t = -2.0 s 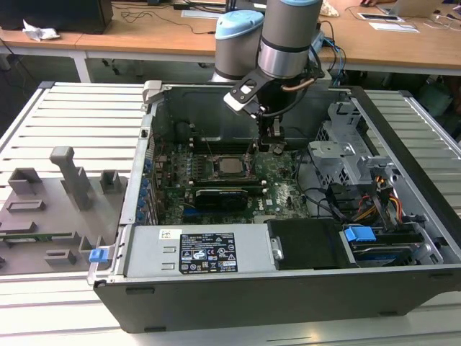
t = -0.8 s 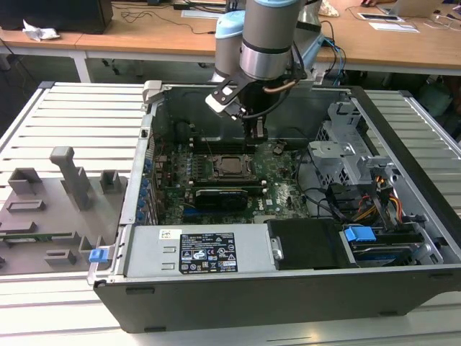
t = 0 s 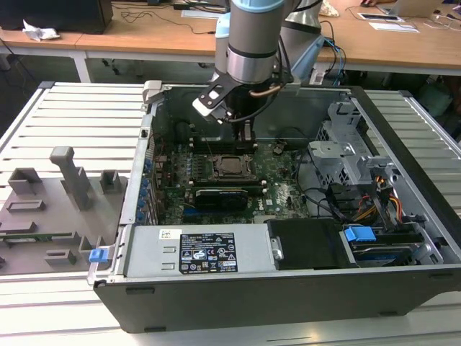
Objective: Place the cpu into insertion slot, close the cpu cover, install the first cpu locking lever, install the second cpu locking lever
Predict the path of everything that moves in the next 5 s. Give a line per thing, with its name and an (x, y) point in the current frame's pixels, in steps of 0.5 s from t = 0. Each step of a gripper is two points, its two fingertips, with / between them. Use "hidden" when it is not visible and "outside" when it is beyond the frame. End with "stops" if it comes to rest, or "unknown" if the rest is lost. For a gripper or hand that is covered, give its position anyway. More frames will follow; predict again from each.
gripper: (238, 156)/(238, 156) (234, 156)/(234, 156) (230, 156)/(229, 156) (228, 156)/(228, 156) (227, 154)/(227, 153) (227, 146)/(227, 146) (228, 141)/(228, 141) stops

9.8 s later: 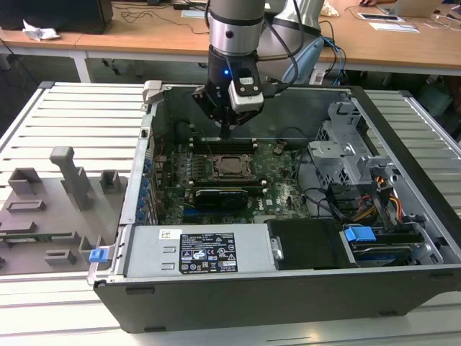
gripper: (225, 139)/(225, 139) (225, 140)/(224, 140) (224, 141)/(224, 141) (224, 142)/(224, 142) (224, 144)/(224, 144) (219, 145)/(218, 145) (209, 146)/(209, 146) (205, 147)/(205, 147) (201, 148)/(201, 148) (199, 147)/(199, 147) (198, 144)/(198, 144)

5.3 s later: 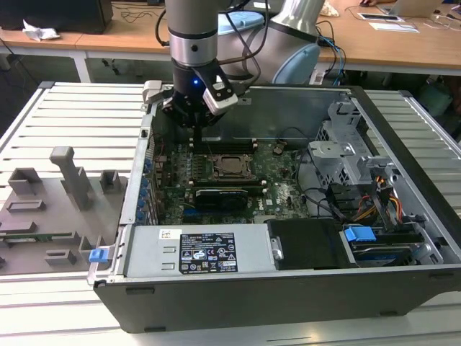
metal CPU locking lever: (208, 145) (208, 145) (209, 145) (210, 144) (211, 144) (212, 143) (216, 145) (226, 147) stops
gripper: (197, 142)/(197, 142) (197, 140)/(197, 140) (200, 140)/(199, 140) (202, 140)/(202, 140) (204, 140)/(204, 140) (206, 141)/(205, 141) (209, 141)/(209, 141) (212, 141)/(212, 141) (217, 141)/(216, 141) (221, 141)/(220, 141) (221, 141)/(221, 141)

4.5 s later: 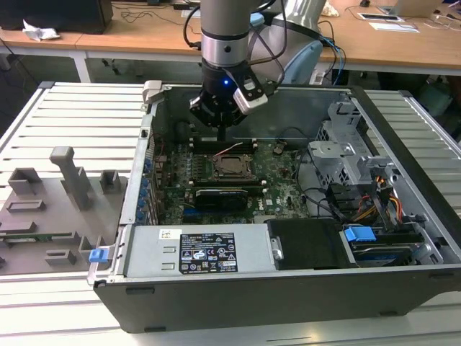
gripper: (221, 141)/(220, 141) (221, 141)/(221, 141) (221, 142)/(220, 142) (221, 142)/(221, 142) (223, 143)/(223, 143) (227, 145)/(227, 145) (228, 146)/(228, 146) (228, 146)/(228, 146) (229, 147)/(229, 147) (232, 147)/(231, 147) (234, 147)/(234, 147)

